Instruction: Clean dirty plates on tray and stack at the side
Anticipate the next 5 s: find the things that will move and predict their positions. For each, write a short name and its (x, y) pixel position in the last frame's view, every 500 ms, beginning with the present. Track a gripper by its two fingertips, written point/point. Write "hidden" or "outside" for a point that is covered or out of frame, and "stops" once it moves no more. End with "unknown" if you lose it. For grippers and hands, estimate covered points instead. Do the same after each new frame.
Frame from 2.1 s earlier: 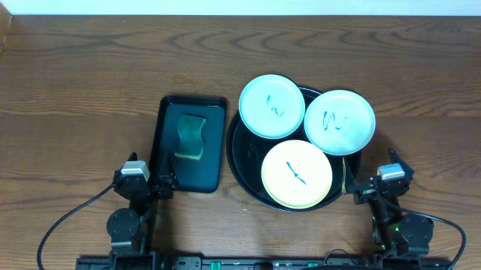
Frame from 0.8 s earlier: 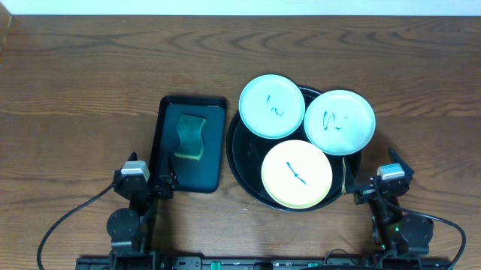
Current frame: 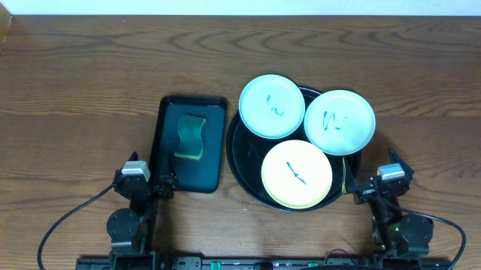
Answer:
green and yellow sponge: (190, 137) (190, 137) (190, 137) (190, 137) (190, 137) (190, 138) (189, 140) (193, 140) (206, 144) (243, 148) (274, 154)
yellow plate: (297, 174) (297, 174) (297, 174) (297, 174) (297, 174) (297, 174) (297, 174) (297, 174) (289, 168) (280, 161) (280, 160)
pale mint plate: (272, 106) (272, 106) (272, 106) (272, 106) (272, 106) (272, 106) (272, 106) (272, 106) (277, 102) (283, 96) (284, 96)
robot's left gripper: (134, 155)/(164, 153) (161, 151)/(189, 159) (152, 135)/(181, 135) (164, 144)/(189, 134) (169, 136)/(190, 133) (186, 138)/(187, 138) (178, 135)/(180, 135) (187, 139)/(189, 139) (196, 141)/(198, 141) (242, 141)/(244, 141) (276, 160)/(278, 160)
robot's right gripper: (345, 158)/(386, 149) (332, 165)/(370, 149) (342, 144)/(382, 131) (325, 120)/(353, 116) (325, 132)/(351, 134) (326, 132)/(352, 134) (329, 142)/(345, 144) (325, 165)/(337, 167) (318, 166)/(318, 166) (311, 164)/(311, 164) (310, 164)/(310, 164)

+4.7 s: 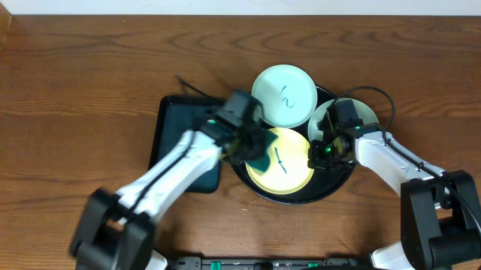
green and yellow sponge: (262, 151) (280, 156) (283, 157) (283, 154) (285, 152) (274, 155) (258, 155) (248, 145) (225, 134) (181, 137) (189, 147)
yellow plate: (280, 160) (280, 160) (280, 160) (278, 160) (277, 159) (277, 159) (277, 160) (281, 161) (287, 156) (294, 131) (294, 128)
robot's left gripper: (258, 151)/(260, 151) (281, 157)/(283, 157) (277, 160)/(279, 160) (255, 151)/(257, 151) (282, 151)/(284, 151) (267, 159)/(269, 159) (253, 152)/(255, 152) (279, 155)/(281, 155) (212, 120)/(215, 120) (175, 135)/(177, 134) (170, 142)/(194, 136)
robot's right gripper: (310, 164)/(310, 164) (310, 164)/(310, 164) (310, 164)/(310, 164) (308, 165)/(308, 165) (309, 165)/(309, 165) (308, 166)/(308, 166) (307, 167)/(307, 167) (308, 167)/(308, 167) (321, 158)/(321, 158) (329, 129)/(329, 129) (328, 124)/(328, 124)

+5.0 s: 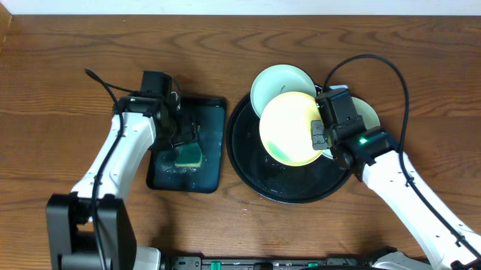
yellow plate: (294, 128) (283, 126) (284, 123) (286, 120) (286, 120) (295, 138) (372, 116) (427, 134) (416, 147) stops
robot's left gripper: (170, 142)/(194, 136) (165, 130)/(193, 124) stops
robot's right gripper: (328, 124)/(328, 124) (314, 119)/(314, 119) (313, 118)/(313, 118) (313, 118)/(313, 118) (313, 118)/(313, 118) (325, 126)/(325, 126) (405, 125)/(405, 125) (453, 160)/(453, 160) (438, 145)/(445, 158) (377, 125)/(392, 130) (379, 138)/(379, 138)

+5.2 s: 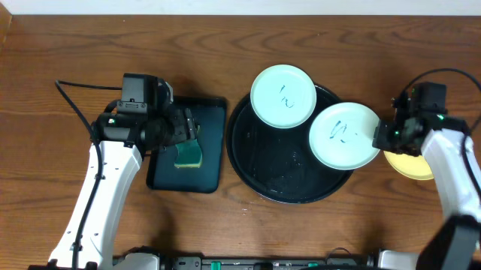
pale mint plate: (346, 136) (296, 149) (292, 160) stops
robot's left gripper: (164, 133)/(193, 126) (164, 133)/(192, 127) (161, 142)/(187, 136) (183, 151)/(184, 150) (172, 147)/(189, 142) (182, 143)/(183, 142) (169, 151)/(190, 145) (185, 155)/(194, 153) (176, 157)/(194, 154) (182, 149)/(193, 147) (185, 149)/(187, 149)
robot's right gripper: (380, 139)/(380, 139) (329, 147)/(329, 147) (320, 153)/(329, 154) (326, 140)/(334, 140) (327, 142)/(334, 142) (328, 143)/(334, 143) (328, 145)/(334, 146) (328, 146)/(335, 146) stops

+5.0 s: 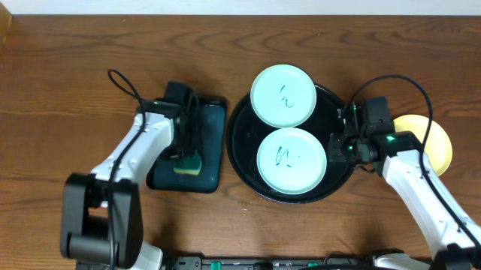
green and yellow sponge: (189, 154) (232, 144) (273, 150) (287, 157) (273, 156) (288, 151) (282, 152) (270, 154) (250, 143) (181, 129) (179, 141)
pale mint plate: (292, 160) (292, 160) (292, 160) (292, 160) (287, 160) (291, 158) (289, 158) (287, 159) (290, 160) (304, 143) (298, 136)
robot's left gripper: (185, 149)/(187, 149) (226, 127)/(228, 127) (278, 148)/(279, 148) (287, 156)/(289, 156) (262, 151)/(264, 151) (288, 148)/(289, 148) (301, 151)/(302, 151) (262, 149)/(263, 149) (238, 128)/(240, 128) (171, 123)/(176, 121) (166, 138)/(188, 132)
robot's right gripper: (331, 149)/(336, 149) (322, 159)/(325, 159) (323, 160)/(323, 160) (323, 160)/(323, 160) (319, 162)/(319, 162) (323, 159)/(323, 159) (323, 158)/(323, 158) (319, 160)/(319, 160) (325, 158)/(325, 158) (338, 135)/(338, 135) (326, 124)/(326, 124)

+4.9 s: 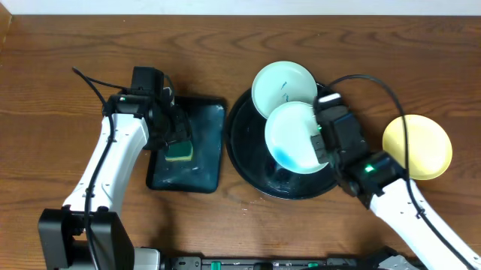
pale mint plate: (299, 137) (292, 131) (292, 122) (291, 125) (291, 128) (298, 129) (336, 123) (379, 128) (416, 145) stops
robot's left gripper: (166, 139)/(188, 133) (159, 130)/(188, 124) stops
robot's right gripper: (329, 126)/(329, 126) (321, 122)/(321, 122) (325, 115)/(325, 115) (323, 115)/(323, 115) (321, 116)/(321, 116) (330, 117)/(330, 117) (347, 116)/(347, 116) (424, 137)/(424, 137) (447, 155)/(456, 166) (366, 102)/(381, 104) (312, 90)/(325, 89)

